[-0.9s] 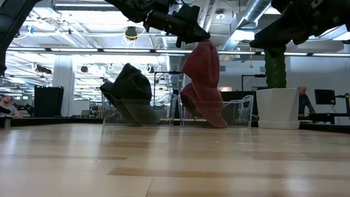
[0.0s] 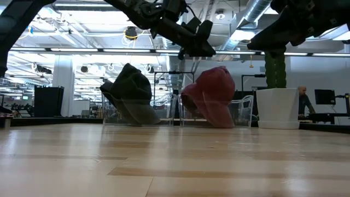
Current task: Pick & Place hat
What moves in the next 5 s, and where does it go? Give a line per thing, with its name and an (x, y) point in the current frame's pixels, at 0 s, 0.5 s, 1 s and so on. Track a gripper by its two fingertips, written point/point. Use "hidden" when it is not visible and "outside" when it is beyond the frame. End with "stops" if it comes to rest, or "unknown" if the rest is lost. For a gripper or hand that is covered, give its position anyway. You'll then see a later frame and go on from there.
robot's left gripper: (212, 55)/(215, 53) (206, 52)/(209, 51) (186, 2)/outside (114, 3)/outside (90, 30)/(87, 25) (90, 33)/(87, 28) (92, 47)/(89, 43) (93, 47)/(90, 43) (91, 34)/(87, 29) outside (85, 6)/(80, 0)
robot's right gripper: (251, 42)/(248, 47) (253, 45)/(249, 50) (256, 52)/(253, 57) (264, 57)/(261, 63) (283, 52)/(277, 58) (287, 8)/(278, 18) outside/(315, 9) (322, 30)/(309, 38) stops

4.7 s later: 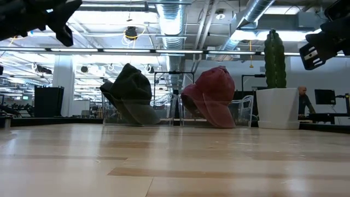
robot's left gripper: (81, 1)/outside (87, 11)/(83, 5) (91, 21)/(87, 15) (92, 27)/(89, 22) stops

